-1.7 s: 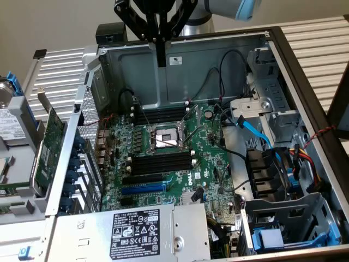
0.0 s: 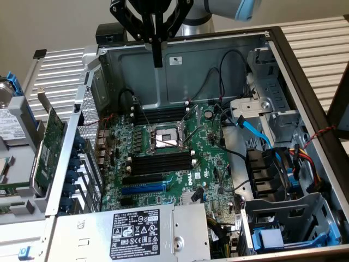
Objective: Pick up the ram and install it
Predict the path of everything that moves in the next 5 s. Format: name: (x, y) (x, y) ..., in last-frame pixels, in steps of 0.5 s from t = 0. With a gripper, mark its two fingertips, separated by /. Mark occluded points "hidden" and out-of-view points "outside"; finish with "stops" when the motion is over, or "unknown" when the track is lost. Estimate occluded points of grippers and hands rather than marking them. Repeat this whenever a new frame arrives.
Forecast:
black two-finger gripper: (156, 67)/(160, 67) (150, 68)/(154, 67) (140, 69)/(144, 68) (127, 71)/(131, 70) (113, 72)/(118, 72) (100, 74)/(104, 73) (86, 76)/(91, 76) (73, 79)/(78, 79) (60, 82)/(64, 81) (47, 85)/(51, 84) (33, 88)/(38, 87)

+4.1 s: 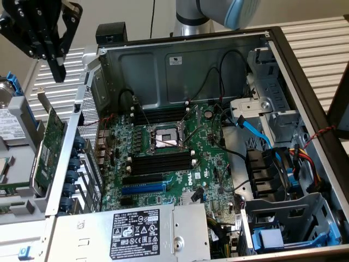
black two-finger gripper: (57, 82)/(62, 82) (44, 86)/(48, 85) (31, 89)/(35, 88) (17, 92)/(21, 91) (4, 95)/(8, 94) outside outside outside outside outside outside

